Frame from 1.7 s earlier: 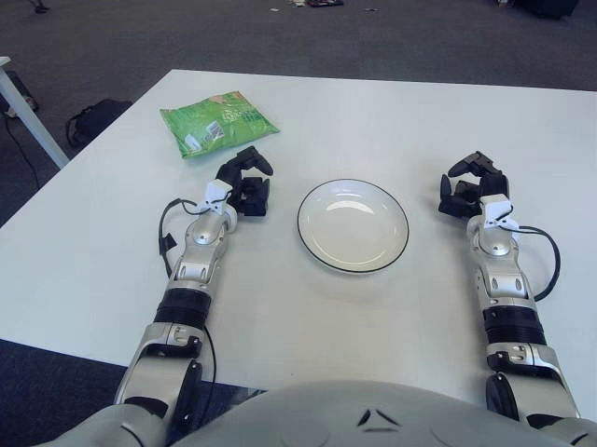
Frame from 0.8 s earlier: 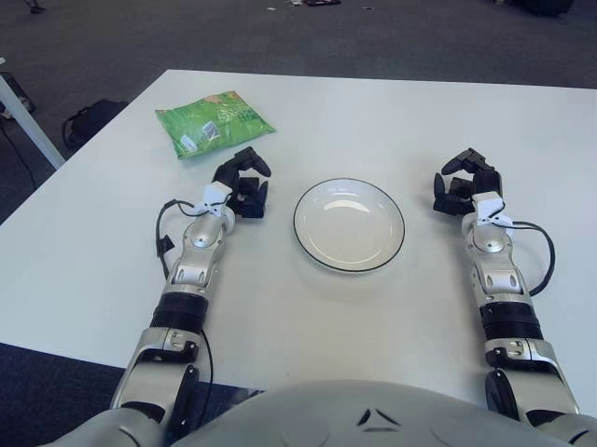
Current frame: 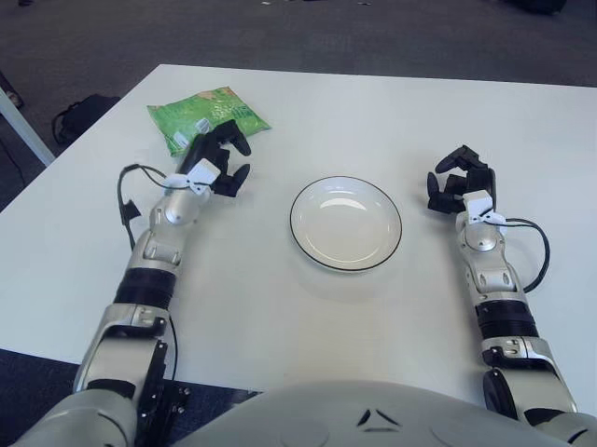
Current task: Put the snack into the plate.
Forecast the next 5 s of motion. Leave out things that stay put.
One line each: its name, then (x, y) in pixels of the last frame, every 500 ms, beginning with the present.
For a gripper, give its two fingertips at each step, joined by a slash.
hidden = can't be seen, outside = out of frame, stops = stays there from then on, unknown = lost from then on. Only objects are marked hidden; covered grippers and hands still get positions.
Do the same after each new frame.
green bag of chips: (206, 120) (206, 120) (206, 120) (206, 120) (206, 120) (206, 120) (206, 120) (208, 120) (218, 128) (237, 145) (251, 158)
left gripper: (248, 165)/(249, 155) (249, 145)/(245, 129) (250, 125)/(241, 104) (247, 113)/(234, 85) (234, 124)/(224, 91) (222, 135)/(213, 97) (210, 152)/(207, 106) (212, 155)/(208, 110) (218, 157)/(220, 115) (229, 157)/(242, 123) (235, 161)/(255, 133)
right gripper: (430, 172)/(436, 171) (429, 173)/(434, 171) (427, 173)/(433, 171) (425, 172)/(431, 171) (424, 171)/(430, 169) (423, 169)/(429, 167) (421, 168)/(428, 166) (418, 169)/(426, 167) (416, 172)/(424, 170) (415, 175)/(422, 173) (416, 177)/(422, 176)

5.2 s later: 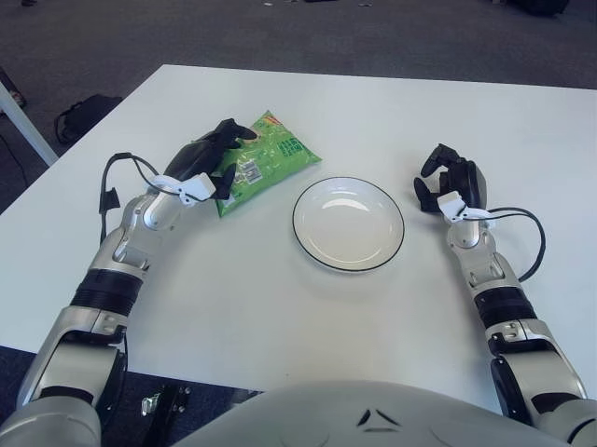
green bag of chips: (254, 162) (254, 162) (254, 162) (254, 162) (256, 158) (259, 154) (264, 150) (272, 146) (279, 142) (280, 140) (274, 140)
left gripper: (234, 165)/(257, 137) (241, 169)/(255, 136) (247, 173)/(256, 133) (253, 176)/(259, 129) (258, 175)/(254, 123) (262, 173)/(247, 116) (269, 171)/(248, 113) (281, 170)/(258, 113) (287, 163)/(267, 116) (281, 161)/(268, 127) (269, 159)/(260, 124)

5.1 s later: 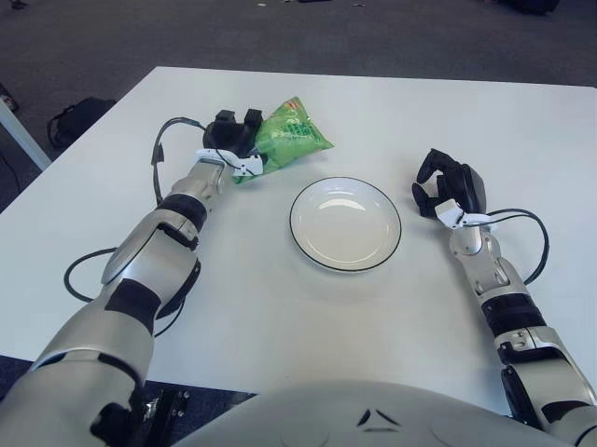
green bag of chips: (272, 140) (267, 141) (269, 139) (295, 131) (322, 133) (348, 157) (362, 203) (364, 222) (363, 227) (362, 233) (362, 241)
left gripper: (267, 158)/(258, 123) (254, 156)/(255, 121) (256, 146)/(263, 112) (277, 140)/(286, 103) (295, 143)/(308, 103) (311, 163)/(331, 122) (324, 195)/(350, 161) (329, 212)/(357, 183) (325, 225)/(359, 188) (321, 237)/(362, 193) (318, 257)/(376, 195)

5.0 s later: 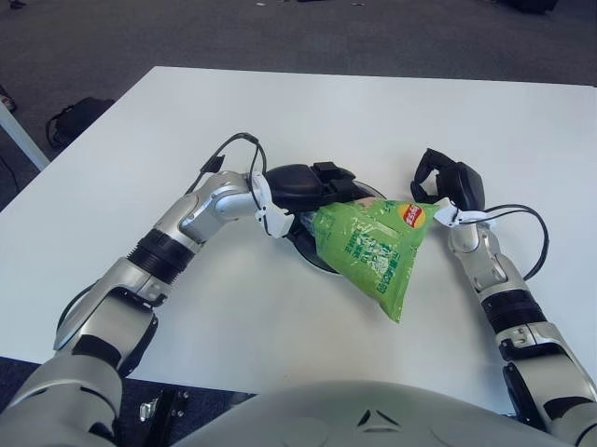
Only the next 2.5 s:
left gripper: (318, 258)/(375, 197) (322, 249)/(384, 175) (324, 232)/(381, 142) (311, 206)/(346, 108) (280, 164)/(289, 84) (244, 133)/(244, 67)

